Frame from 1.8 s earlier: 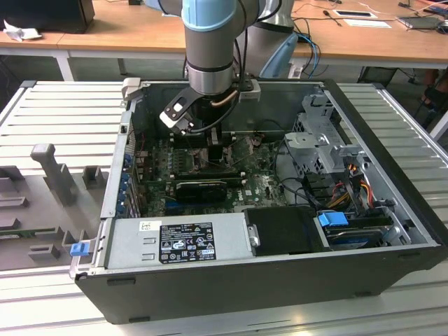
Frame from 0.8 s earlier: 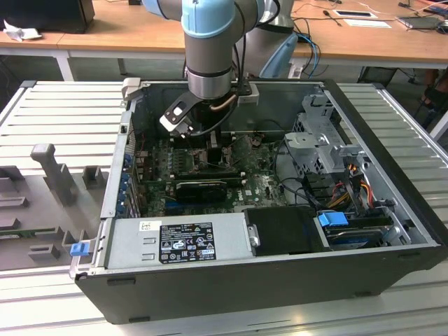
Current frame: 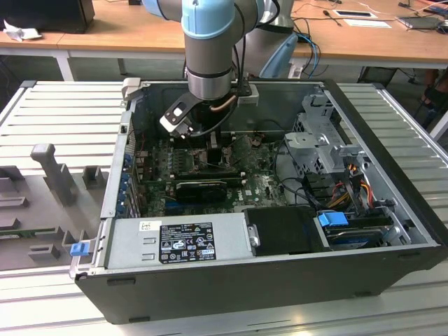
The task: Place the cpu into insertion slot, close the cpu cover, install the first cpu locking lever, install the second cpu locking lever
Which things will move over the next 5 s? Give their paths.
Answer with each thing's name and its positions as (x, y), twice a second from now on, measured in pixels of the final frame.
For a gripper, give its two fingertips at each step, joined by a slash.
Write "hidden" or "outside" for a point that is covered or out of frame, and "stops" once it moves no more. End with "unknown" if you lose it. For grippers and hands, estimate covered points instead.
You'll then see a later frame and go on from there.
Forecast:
gripper: (213, 169)/(211, 154) (213, 169)/(211, 153) (214, 169)/(212, 155) (214, 169)/(212, 154) (214, 169)/(212, 152) (214, 166)/(212, 152) (213, 159)/(213, 157) (213, 157)/(213, 157) (213, 156)/(213, 155) (214, 155)/(214, 155) (218, 155)/(218, 155)

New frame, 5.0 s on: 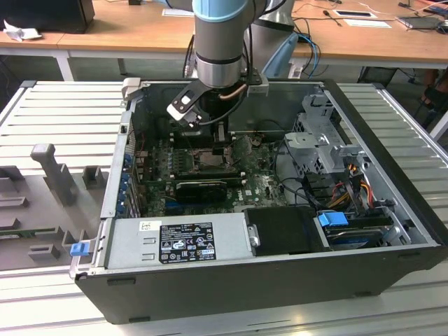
gripper: (218, 155)/(218, 155) (219, 149)/(219, 149) (219, 144)/(219, 144) (219, 140)/(219, 140) (224, 140)/(224, 139) (230, 139)/(230, 139) (235, 139)/(235, 139) (239, 139)/(239, 139) (245, 139)/(245, 139) (250, 139)/(250, 139) (254, 139)/(254, 138)

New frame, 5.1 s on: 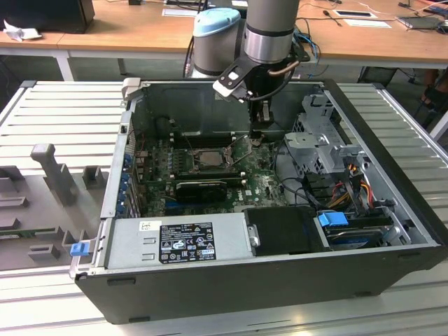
metal CPU socket cover: (240, 150) (240, 150) (240, 150) (240, 150) (239, 149) (234, 148) (229, 148) (224, 152) (218, 155) (212, 158) (212, 158)
gripper: (255, 139)/(254, 138) (256, 139)/(256, 138) (258, 140)/(258, 140) (260, 143)/(260, 143) (255, 144)/(255, 144) (252, 144)/(252, 144) (246, 144)/(246, 144) (243, 144)/(243, 144) (240, 145)/(240, 144) (231, 147)/(231, 147) (226, 150)/(226, 150)

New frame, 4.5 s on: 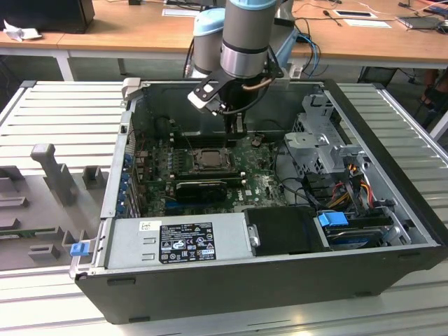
gripper: (231, 147)/(231, 147) (226, 150)/(226, 150) (221, 151)/(221, 150) (216, 151)/(216, 150) (215, 151)/(215, 150) (214, 151)/(214, 150) (214, 149)/(214, 149) (214, 146)/(214, 146) (215, 141)/(214, 141) (215, 133)/(215, 133) (215, 134)/(215, 134)

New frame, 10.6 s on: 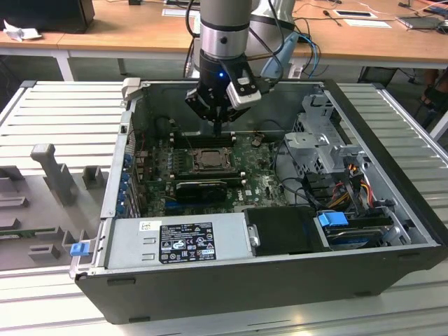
gripper: (217, 136)/(217, 136) (216, 137)/(216, 136) (203, 139)/(203, 139) (193, 139)/(193, 139) (186, 139)/(185, 139) (180, 140)/(179, 140) (177, 139)/(177, 139) (177, 138)/(176, 138) (176, 135)/(176, 135) (177, 134)/(177, 134) (182, 134)/(181, 134)

